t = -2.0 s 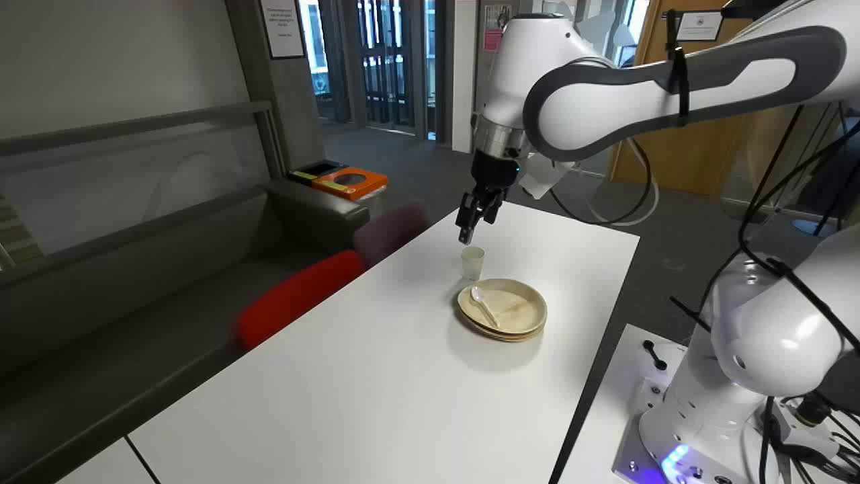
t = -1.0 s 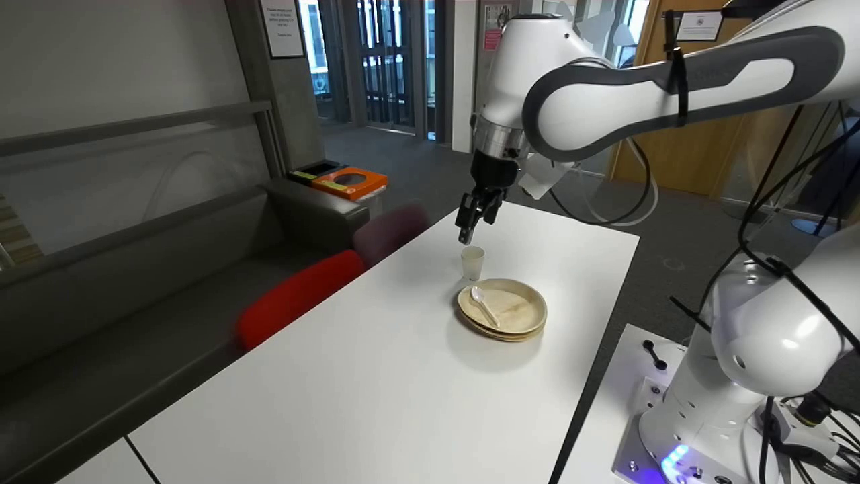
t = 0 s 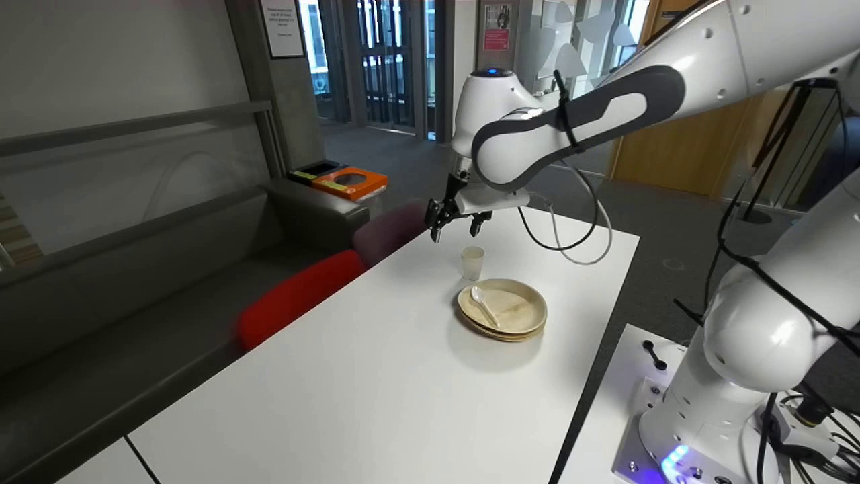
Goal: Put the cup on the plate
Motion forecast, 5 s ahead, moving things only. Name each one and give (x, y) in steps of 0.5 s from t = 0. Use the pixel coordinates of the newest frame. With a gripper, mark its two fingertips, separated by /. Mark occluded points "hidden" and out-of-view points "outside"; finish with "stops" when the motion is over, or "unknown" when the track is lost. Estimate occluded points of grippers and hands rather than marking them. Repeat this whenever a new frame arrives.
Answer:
gripper: (471, 234)/(437, 240) (483, 226)/(451, 223) (485, 227)/(454, 223) (481, 226)/(452, 220) (489, 240)/(463, 231) (489, 249)/(466, 239) (481, 253)/(460, 243) (481, 259)/(459, 250) (480, 257)/(459, 248) (487, 259)/(465, 251) (492, 259)/(471, 251)

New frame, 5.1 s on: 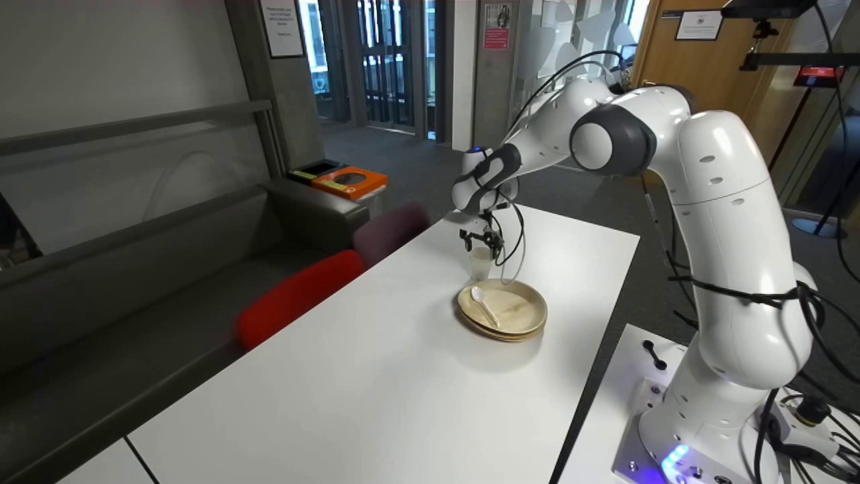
white cup: (480, 263) (481, 263) (481, 263) (481, 263) (483, 265) (480, 263) (476, 252) (473, 240) (486, 257) (494, 269) (503, 281)
gripper: (493, 259)/(471, 251) (500, 257)/(476, 249) (509, 261)/(484, 253) (506, 263)/(482, 255) (501, 270)/(478, 263) (491, 265)/(481, 262) (478, 237)/(476, 237) (485, 236)/(484, 235) (502, 251)/(500, 251) (512, 264)/(511, 263) (517, 274)/(516, 274)

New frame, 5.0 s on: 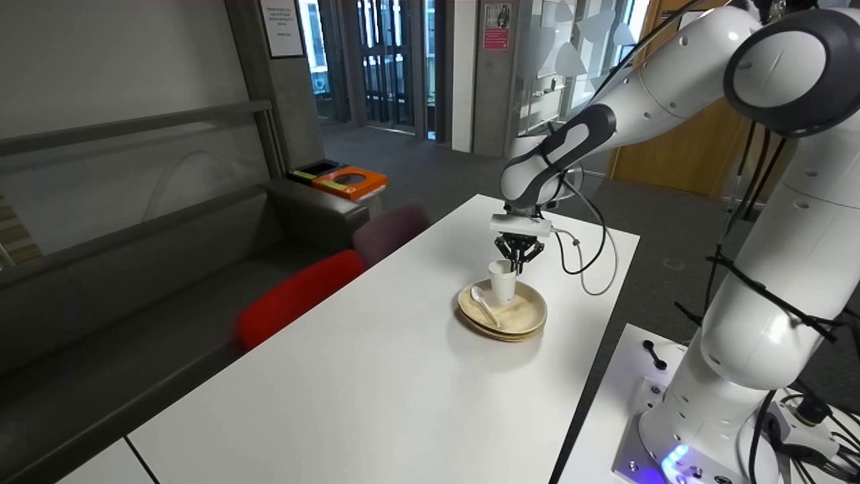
gripper: (517, 274)/(516, 274) (519, 279)/(517, 279) (517, 278)/(515, 277) (512, 276)/(510, 276) (511, 277)/(509, 276) (512, 277)/(508, 276) (520, 277)/(500, 273) (522, 264)/(494, 260) (526, 223)/(493, 220) (526, 210)/(495, 212) (517, 228)/(493, 240)

